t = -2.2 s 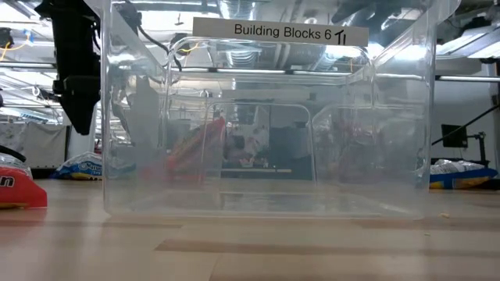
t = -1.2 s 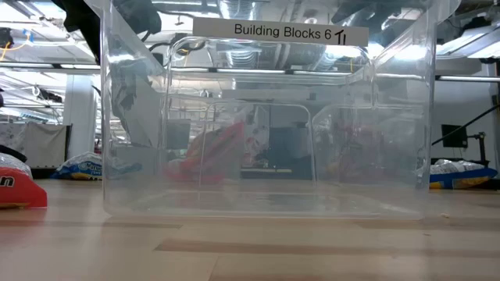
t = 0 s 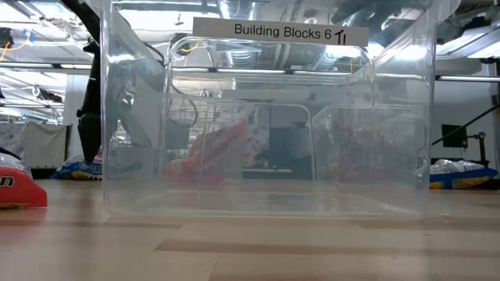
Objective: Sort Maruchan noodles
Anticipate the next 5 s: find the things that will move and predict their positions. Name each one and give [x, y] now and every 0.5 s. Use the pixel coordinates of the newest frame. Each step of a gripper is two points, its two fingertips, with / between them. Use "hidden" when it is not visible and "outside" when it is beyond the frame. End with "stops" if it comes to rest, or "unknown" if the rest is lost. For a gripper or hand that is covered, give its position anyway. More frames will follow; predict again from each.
blue Maruchan ramen packet: [95, 167] [84, 168] [87, 149] [87, 168] [87, 168] [87, 168] [87, 168] [88, 148] [103, 77] [161, 33] [246, 6]
robot's left gripper: [87, 156]/[88, 161] [82, 159]/[82, 159] [86, 123]/[86, 123] [89, 105]/[89, 105] [98, 119]/[103, 116] [80, 151]/[92, 147] [71, 167]/[84, 167] [81, 161]/[82, 161] [88, 106]/[88, 106] [135, 19]/[135, 19] outside

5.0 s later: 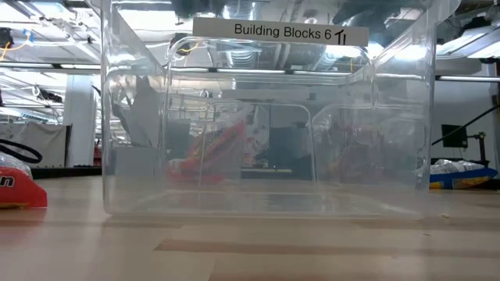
blue Maruchan ramen packet: [246, 6] [268, 173] stops
blue Maruchan ramen packet: [455, 174] [455, 174] [455, 174] [455, 174] [455, 174] [455, 174] [455, 174] [455, 174] [457, 175] [451, 146] [405, 64]
robot's left gripper: outside [243, 3]/outside outside outside outside outside stops
robot's right gripper: [328, 38]/[333, 59] [331, 33]/[334, 55] [399, 30]/[407, 56] [441, 116]/[468, 114] [407, 123]/[408, 123] [372, 128]/[373, 128] [414, 137]/[418, 137] [417, 163]/[447, 161] [425, 180]/[458, 179] [443, 176]/[444, 176] [404, 95]/[404, 95]

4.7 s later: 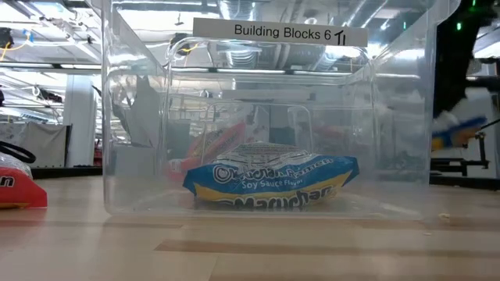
blue Maruchan ramen packet: [447, 131] [377, 20] [349, 71] [321, 122] [310, 143] stops
robot's right gripper: [434, 150]/[434, 150] [362, 61]/[363, 61] outside outside/[290, 6] outside outside outside outside outside outside/[339, 11] outside/[339, 13]

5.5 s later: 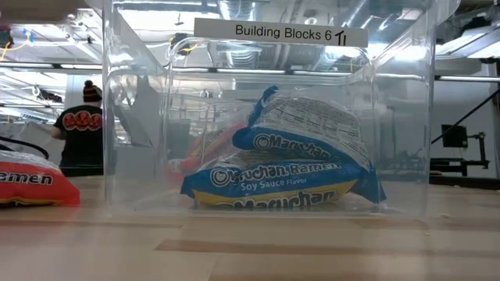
blue Maruchan ramen packet: hidden hidden hidden hidden hidden hidden hidden [457, 25] [391, 39] [281, 62] [190, 93]
red Maruchan ramen packet: [31, 5] [178, 53] [196, 114] [195, 151] [195, 151] [195, 151] [195, 151] [195, 151] [195, 151] [195, 151] hidden
robot's left gripper: outside [185, 37]/[185, 37] [192, 70]/[195, 69] [182, 23]/[187, 2] outside outside stops
robot's right gripper: outside/[338, 15] outside/[333, 22] outside/[333, 23] outside/[384, 17] outside outside outside [478, 100]/[478, 100] outside outside outside

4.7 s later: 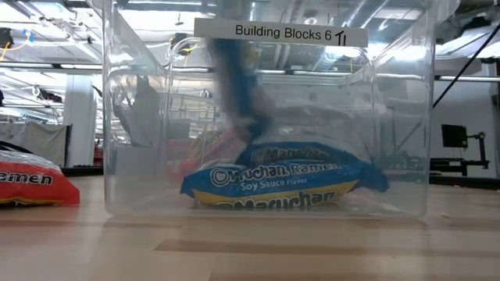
blue Maruchan ramen packet: [237, 72] [175, 100] stops
red Maruchan ramen packet: [23, 180] [23, 180] [23, 180] [23, 180] [23, 180] [14, 185] [8, 179] [8, 155] [10, 159] [12, 170] [14, 176]
robot's left gripper: outside outside outside [8, 43]/outside outside outside outside outside outside outside outside
robot's right gripper: outside outside outside outside outside/[325, 7] outside/[327, 11] outside/[326, 14] stops

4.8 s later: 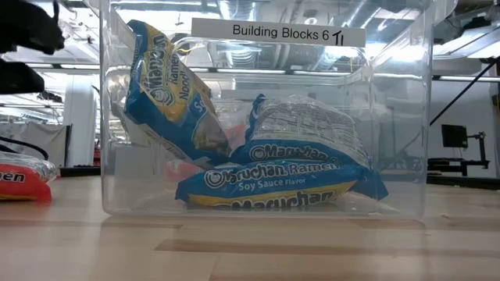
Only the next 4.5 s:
red Maruchan ramen packet: [14, 176] [13, 170] [12, 153] [15, 134] [39, 131] [49, 132] [42, 141] [34, 158] [27, 172] [27, 172]
robot's left gripper: outside outside outside outside [0, 152]/[0, 152] [48, 77]/[48, 77] [95, 35]/[95, 35] [76, 65]/[72, 57] [62, 112]/[47, 99] [48, 151]/[56, 148]
robot's right gripper: outside/[328, 16] outside/[328, 17] outside/[328, 18] outside/[324, 23] outside/[324, 27] outside/[325, 27] outside/[325, 28] stops

